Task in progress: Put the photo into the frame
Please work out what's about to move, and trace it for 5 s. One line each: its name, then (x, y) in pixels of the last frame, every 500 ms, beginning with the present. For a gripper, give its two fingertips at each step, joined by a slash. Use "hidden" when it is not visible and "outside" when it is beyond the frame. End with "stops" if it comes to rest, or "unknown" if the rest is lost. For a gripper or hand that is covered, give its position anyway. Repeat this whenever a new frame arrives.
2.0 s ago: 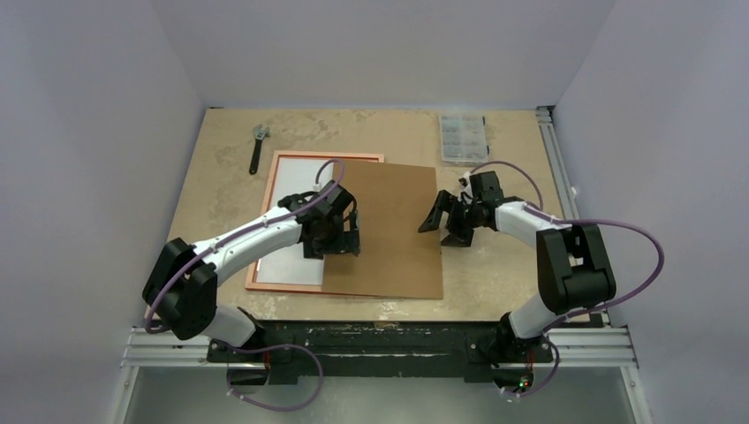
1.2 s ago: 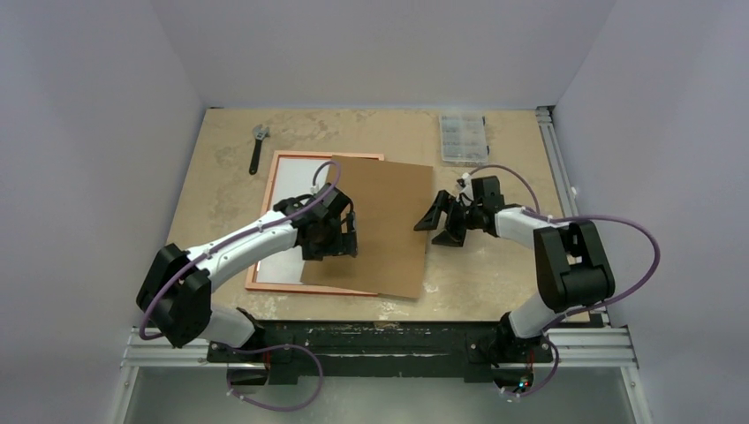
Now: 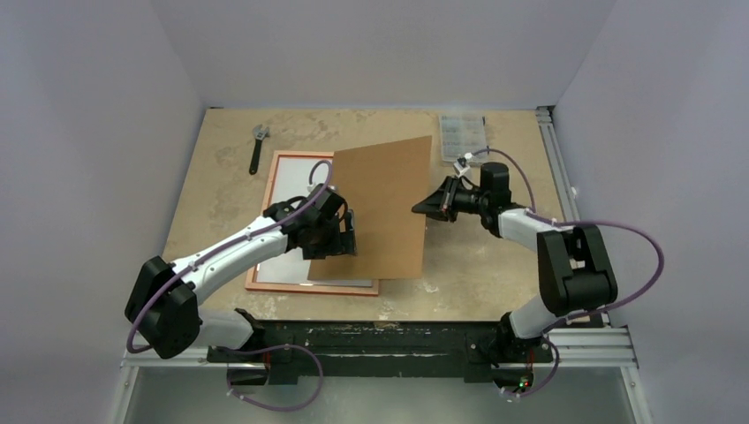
brown backing board: (373, 212) (404, 185) (432, 179) (436, 186) (430, 190) (423, 190) (415, 186) (396, 181) (380, 179) (367, 182) (371, 188)
robot's left gripper: (327, 256)/(354, 252) (327, 254)/(354, 250) (328, 255)/(355, 251) (328, 257)/(355, 253) (330, 259)/(357, 255) (330, 259)/(357, 255) (331, 248)/(360, 244) (341, 184)/(367, 173) (353, 173)/(371, 158) (342, 168)/(361, 152) (340, 168)/(346, 164)
robot's right gripper: (413, 210)/(413, 210) (443, 174)/(443, 174) (464, 173)/(464, 173) (468, 177)/(468, 177) (461, 178)/(461, 178) (447, 169)/(448, 169) (431, 150)/(448, 159) (390, 146)/(404, 153) (372, 152)/(379, 164) (385, 162)/(395, 171) (399, 195)/(415, 200)

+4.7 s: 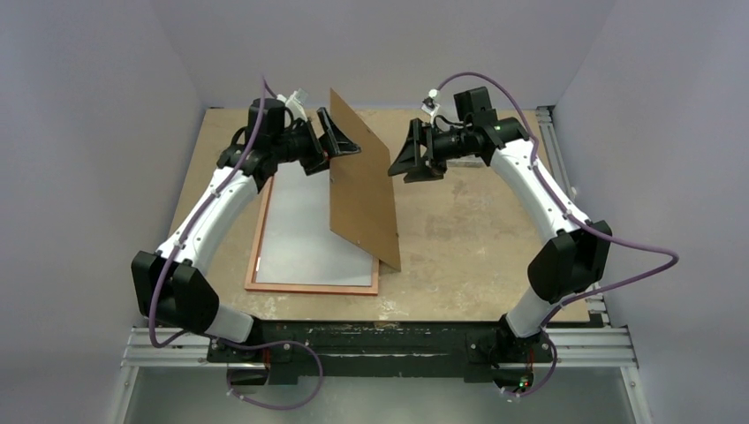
brown backing board: (363, 184) (375, 191) (374, 191) (373, 183) (374, 176) (374, 179) (375, 180) (400, 177) (446, 168) (470, 168) (475, 171)
robot's left gripper: (338, 162)/(357, 149) (343, 177)/(343, 177) (337, 183)/(337, 183) (322, 177)/(322, 177) (318, 179)/(318, 179) (312, 182)/(312, 182) (311, 189)/(313, 187) (299, 213)/(315, 200) (329, 239)/(349, 228) (370, 242)/(389, 237) (384, 242)/(396, 239)
robot's right gripper: (390, 172)/(403, 179) (407, 206)/(423, 211) (428, 200)/(448, 212) (422, 193)/(435, 206) (429, 163)/(428, 170) (428, 165)/(424, 169) (417, 175)/(417, 175) (424, 168)/(424, 168) (466, 163)/(466, 163) (487, 162)/(487, 162) (488, 162)/(488, 162)

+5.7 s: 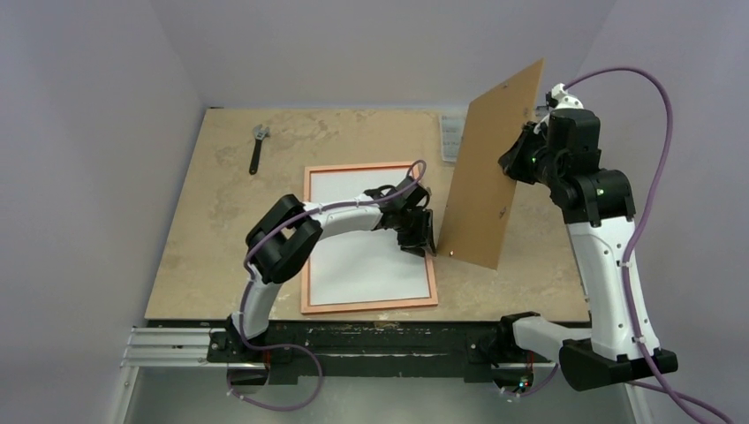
brown backing board: (487, 167) (466, 173) (444, 179) (423, 185) (424, 183) (426, 182) (426, 184) (426, 186) (427, 189) (430, 190) (420, 195)
wooden picture frame: (366, 235) (367, 236) (367, 236) (367, 237) (379, 235) (392, 234) (404, 241) (412, 248) (421, 244) stops
robot's left gripper: (426, 254)/(435, 253) (395, 240)/(414, 233) (310, 230)/(330, 220) (300, 255)/(311, 251) (321, 250)/(325, 249) (330, 251)/(333, 250) (344, 257)/(348, 257) (347, 261)/(351, 261) (359, 259)/(363, 259) (348, 259)/(373, 254) (330, 246)/(355, 238)
robot's right gripper: (503, 157)/(503, 157) (500, 159)/(500, 159) (468, 161)/(468, 161) (447, 167)/(447, 167) (450, 163)/(450, 163) (451, 164)/(451, 164) (453, 166)/(453, 166) (453, 167)/(453, 167) (453, 170)/(453, 170) (454, 172)/(454, 172) (446, 178)/(446, 178)

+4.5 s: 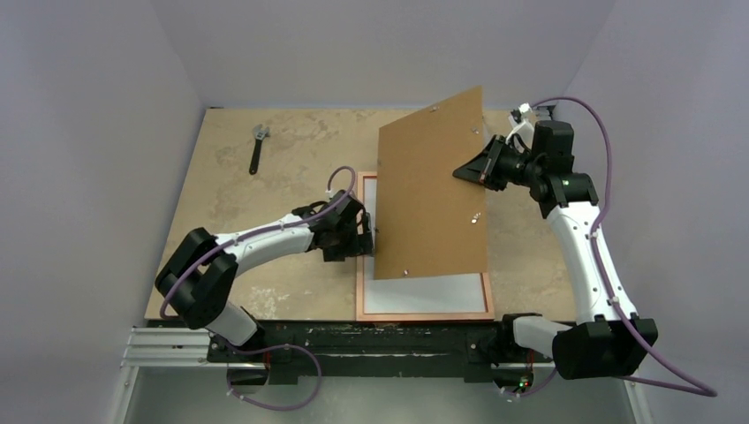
brown backing board: (431, 190) (420, 195) (413, 197) (410, 206) (413, 211) (417, 216) (420, 219) (423, 222) (423, 223) (418, 226) (411, 229)
wooden picture frame: (421, 244) (421, 244) (421, 244) (421, 244) (421, 244) (421, 244) (421, 244) (419, 244) (407, 243) (397, 242) (397, 242)
robot's left gripper: (347, 258)/(373, 253) (329, 246)/(354, 238) (319, 243)/(345, 236) (322, 229)/(349, 222) (312, 228)/(339, 220) (300, 239)/(322, 230) (323, 247)/(343, 240) (353, 248)/(365, 245) (344, 246)/(347, 246) (325, 250)/(342, 246) (318, 250)/(334, 244)
robot's right gripper: (455, 172)/(455, 172) (445, 178)/(445, 178) (441, 177)/(441, 177) (439, 189)/(439, 189) (438, 190)/(438, 190) (444, 191)/(444, 191) (452, 205)/(452, 205) (455, 206)/(455, 206) (454, 205)/(454, 205) (447, 207)/(447, 207) (429, 212)/(429, 212)

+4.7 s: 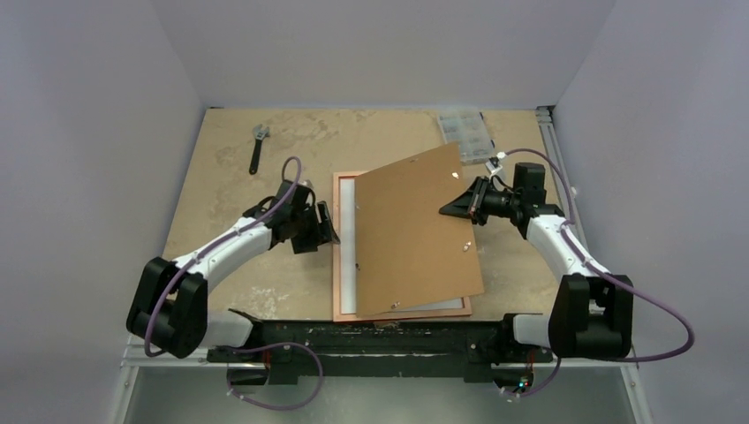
brown backing board: (414, 230) (408, 229) (402, 228) (400, 230) (398, 231) (396, 233) (398, 237) stops
robot's left gripper: (319, 248)/(337, 242) (319, 255)/(334, 248) (323, 256)/(336, 250) (327, 255)/(338, 250) stops
robot's right gripper: (440, 210)/(440, 210) (428, 211)/(428, 211) (428, 206)/(428, 206) (427, 212)/(427, 212) (424, 218)/(424, 218) (423, 219)/(423, 219) (416, 226)/(431, 235) (410, 228)/(434, 236) (415, 232)/(443, 237) (417, 232)/(446, 235) (420, 229)/(450, 229)

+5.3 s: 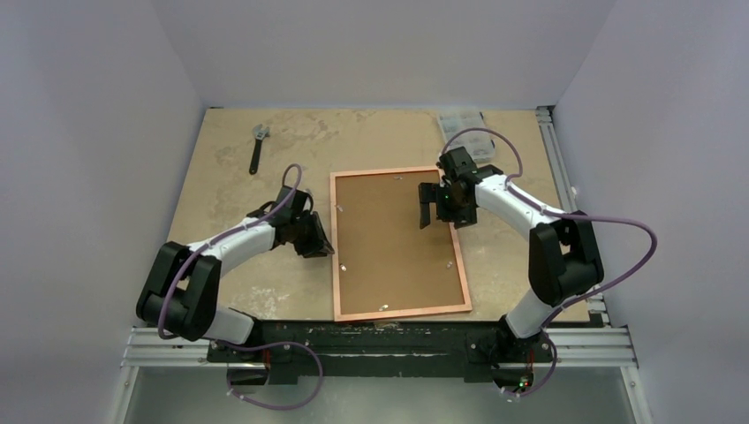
brown backing board: (398, 241) (398, 241) (395, 241) (388, 240) (384, 240) (384, 240) (384, 240) (384, 240) (378, 240) (367, 240) (367, 240)
wooden picture frame: (398, 241) (398, 241) (395, 241) (388, 240) (384, 240) (384, 240) (384, 240) (384, 240) (378, 240) (367, 240) (367, 240)
robot's left gripper: (327, 253)/(331, 251) (324, 256)/(342, 247) (333, 249)/(350, 240) (318, 248)/(339, 239) (316, 262)/(336, 255) (322, 262)/(329, 260) (323, 262)/(327, 260) (314, 259)/(339, 251) (317, 255)/(342, 246) (311, 263)/(338, 254) (303, 260)/(330, 247)
robot's right gripper: (422, 226)/(452, 226) (439, 230)/(467, 237) (428, 239)/(454, 247) (416, 242)/(443, 248) (417, 243)/(444, 249) (417, 245)/(444, 250) (417, 245)/(445, 250) (417, 246)/(445, 250) (410, 249)/(437, 253) (401, 251)/(429, 253) (402, 249)/(430, 250)

